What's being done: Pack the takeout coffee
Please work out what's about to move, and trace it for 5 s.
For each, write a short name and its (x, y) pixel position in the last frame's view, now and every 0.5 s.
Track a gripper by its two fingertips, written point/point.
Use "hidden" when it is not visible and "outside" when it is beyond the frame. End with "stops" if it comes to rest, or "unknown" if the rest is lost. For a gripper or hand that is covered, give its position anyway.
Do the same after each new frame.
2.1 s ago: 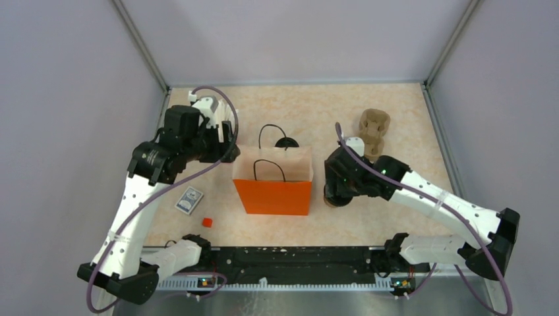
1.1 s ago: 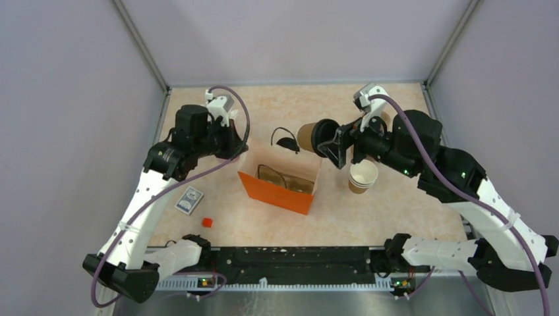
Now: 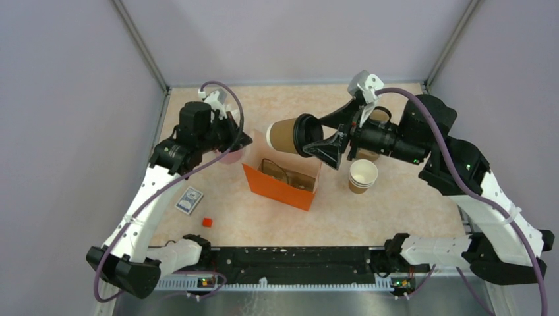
brown coffee cup with black lid: (294, 136) (291, 150) (288, 163) (289, 159) (299, 156) (302, 156) (295, 162) (293, 165) (294, 167) stops
brown cardboard cup carrier: (287, 181) (285, 176) (283, 172) (281, 167) (283, 166) (285, 168) (286, 170) (287, 169) (289, 168) stops
robot's left gripper: (251, 140)/(251, 140) (251, 139)/(251, 139) (254, 145)/(254, 145) (254, 143)/(254, 143) (253, 144)/(253, 144) (254, 150)/(254, 150) (241, 150)/(254, 154) (235, 163)/(252, 165) (252, 167)/(252, 167) (258, 169)/(258, 169) (259, 173)/(259, 173)
robot's right gripper: (304, 145)/(317, 122) (302, 159)/(314, 137) (289, 176)/(300, 151) (290, 170)/(302, 145) (303, 164)/(319, 141) (305, 165)/(321, 143) (294, 173)/(306, 149) (286, 175)/(297, 152) (287, 183)/(295, 159) (291, 188)/(293, 164) (298, 185)/(299, 163)

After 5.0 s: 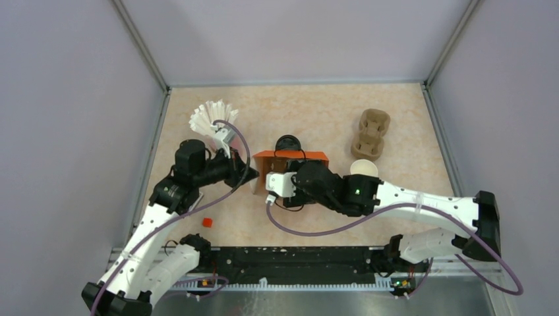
orange paper bag: (289, 173) (292, 172) (292, 171) (291, 171) (291, 170) (291, 169) (291, 167) (291, 166) (291, 164) stops
brown cardboard cup carrier: (291, 166) (293, 164) (292, 164) (291, 162) (291, 162) (291, 160) (291, 159) (291, 158) (291, 156) stops
black plastic lid: (287, 146) (287, 145) (287, 145) (287, 145) (288, 144) (288, 143) (288, 142) (289, 140) (289, 138) stops
robot's right gripper: (297, 186)/(299, 163) (290, 186)/(288, 164) (304, 181)/(301, 160) (305, 177)/(303, 157) (308, 179)/(304, 158) (309, 178)/(304, 158) (310, 179)/(303, 160) (306, 174)/(302, 154) (309, 172)/(305, 153) stops

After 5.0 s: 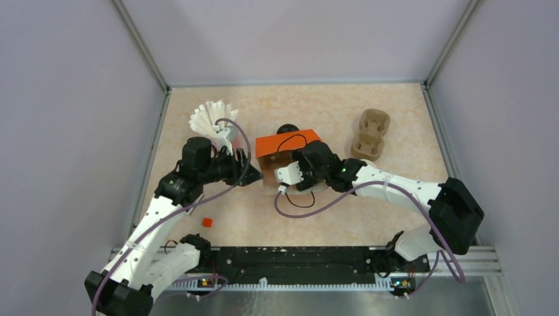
robot's left gripper: (254, 174)/(263, 175) (259, 176)/(260, 176) (262, 170)/(262, 170) (263, 176)/(263, 176) stops

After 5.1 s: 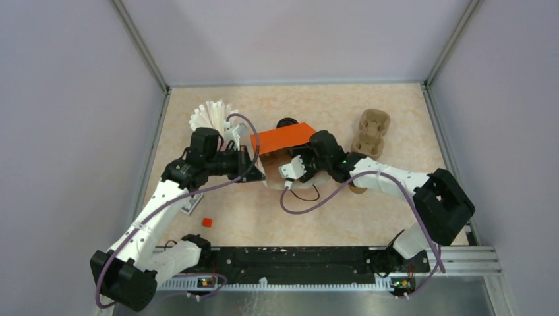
robot's right gripper: (305, 159)/(299, 141) (305, 157)/(299, 140) (305, 157)/(300, 139) (310, 160)/(304, 141) (312, 165)/(306, 143) (314, 167)/(307, 144) (309, 165)/(305, 147) (301, 157)/(299, 148) (307, 151)/(306, 145) stops

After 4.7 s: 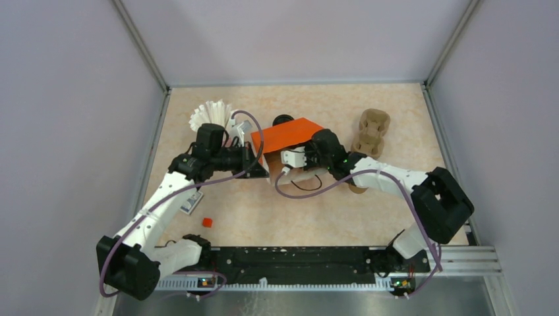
orange paper bag: (291, 151) (289, 151) (292, 153) (290, 152) (289, 152) (290, 150) (292, 147) (295, 144) (294, 141) (294, 138) (296, 135)
brown coffee cup with black lid: hidden hidden hidden hidden hidden hidden hidden (304, 141) (307, 139) (312, 137) (314, 135)
brown cardboard cup carrier: hidden hidden (289, 145) (289, 145) (288, 145) (288, 145) (290, 145) (292, 145) (294, 142) (296, 139) (298, 137)
robot's left gripper: (269, 175)/(269, 175) (269, 175)/(269, 175) (269, 174)/(269, 174) (270, 175)/(270, 175) (270, 175)/(270, 175) (270, 174)/(270, 174) (271, 169)/(271, 169) (273, 160)/(273, 160) (274, 153)/(274, 153) (269, 148)/(269, 148) (271, 141)/(271, 141)
robot's right gripper: (309, 150)/(309, 143) (308, 149)/(308, 143) (307, 147)/(307, 141) (302, 145)/(302, 140) (299, 141)/(299, 136) (300, 140)/(300, 135) (308, 139)/(309, 134) (307, 133)/(310, 126) (312, 113)/(320, 108) (321, 113)/(329, 109) (330, 129)/(346, 122)

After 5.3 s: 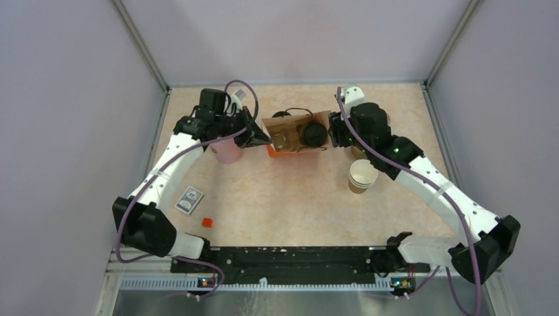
robot's left gripper: (271, 141)/(271, 141) (271, 141)/(271, 141) (271, 140)/(271, 140) (269, 136)/(269, 136) (266, 138)/(269, 136) (255, 122)/(271, 115) (220, 114)/(244, 106) (199, 140)/(213, 134) (204, 135)/(214, 131) (208, 132)/(208, 132) (203, 119)/(203, 119)
robot's right gripper: (330, 130)/(341, 126) (333, 133)/(342, 129) (336, 130)/(337, 130) (334, 127)/(334, 127) (329, 127)/(331, 126) (323, 116)/(331, 114) (327, 100)/(337, 97) (331, 99)/(357, 92) (329, 103)/(356, 96) stops

